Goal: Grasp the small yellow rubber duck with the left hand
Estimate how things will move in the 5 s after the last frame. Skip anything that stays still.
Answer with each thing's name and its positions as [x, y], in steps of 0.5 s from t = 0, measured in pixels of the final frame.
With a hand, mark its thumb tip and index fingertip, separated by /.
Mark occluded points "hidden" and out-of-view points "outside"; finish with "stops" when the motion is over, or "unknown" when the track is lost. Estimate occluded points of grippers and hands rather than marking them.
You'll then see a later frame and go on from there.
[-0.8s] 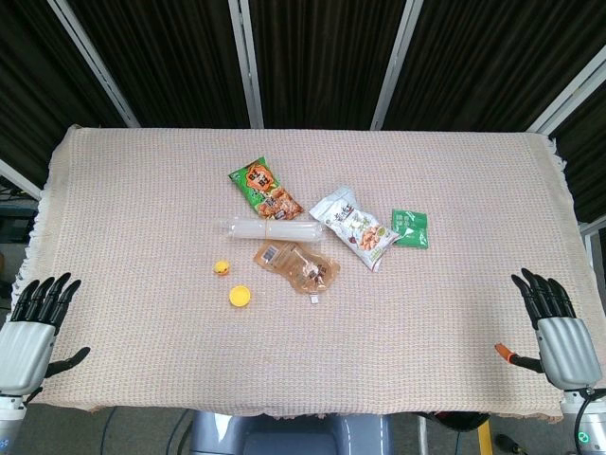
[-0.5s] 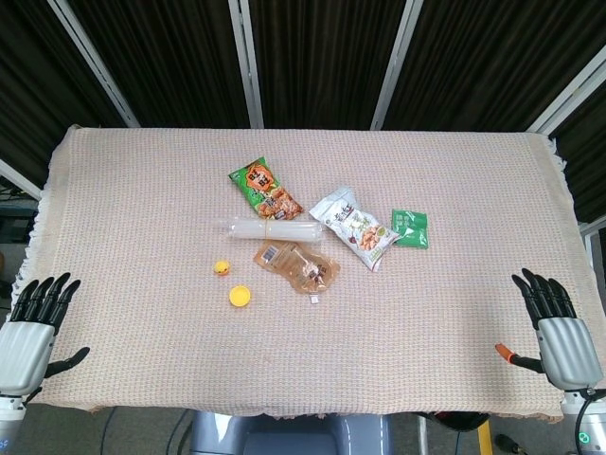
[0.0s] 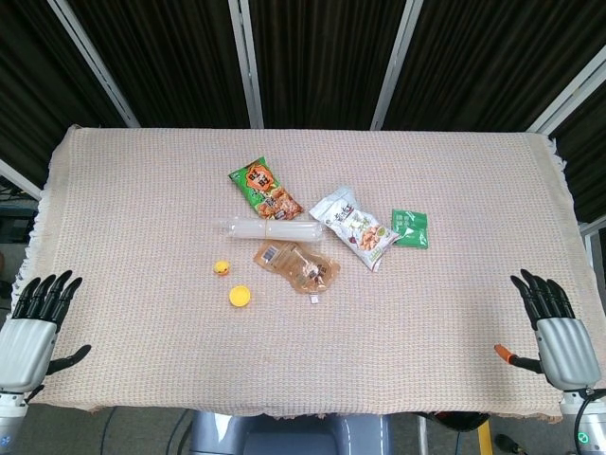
small yellow rubber duck: [222, 268] [222, 268] [222, 268] [222, 268] [222, 268] [222, 268] [228, 269] [229, 284] [228, 294] [232, 295] [238, 296]
left robot hand: [90, 346]/[81, 278] [110, 311]/[107, 246] [162, 292]/[162, 250] [202, 280]/[204, 253] [216, 278]/[219, 254] [221, 276]/[223, 258] [227, 277]/[230, 259] [228, 293]/[232, 275] [226, 303]/[231, 285] [230, 303]/[235, 283] [231, 304]/[238, 279]

